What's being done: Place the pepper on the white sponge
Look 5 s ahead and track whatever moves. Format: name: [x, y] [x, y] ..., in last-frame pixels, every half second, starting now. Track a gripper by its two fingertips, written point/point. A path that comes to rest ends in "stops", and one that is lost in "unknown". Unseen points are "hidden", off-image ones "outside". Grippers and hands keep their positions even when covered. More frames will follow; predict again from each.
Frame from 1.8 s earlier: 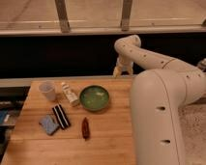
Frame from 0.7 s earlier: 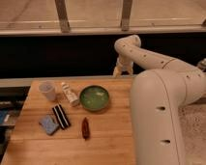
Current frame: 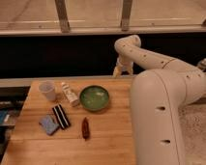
robot's right gripper: [115, 79]/[129, 76] [115, 79]/[129, 76] [115, 79]/[129, 76] [115, 79]/[129, 76] [114, 79]/[128, 76] [101, 88]/[116, 83] [91, 100]/[106, 93] [90, 101]/[105, 94] [86, 110]/[101, 102] [82, 119]/[97, 110] [79, 125]/[94, 116]

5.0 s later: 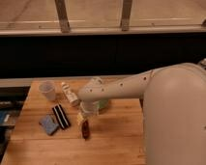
dark red pepper: [85, 129] [85, 129] [86, 128] [86, 128] [86, 124] [81, 113] [66, 109] [57, 113] [51, 117] [51, 118] [50, 121]
robot's right gripper: [79, 125]/[94, 116] [77, 130]/[92, 122] [78, 131]/[89, 126] [83, 129]/[84, 128] [84, 123]/[85, 122] [79, 112]/[80, 111] [65, 109]/[66, 108] [48, 117]/[49, 116] [47, 117]/[48, 116] [48, 119]/[49, 118] [46, 122]/[47, 121]

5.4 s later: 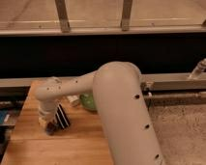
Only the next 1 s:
robot's right gripper: [45, 125]/[46, 124] [44, 127]/[47, 124] [40, 132]/[51, 120]

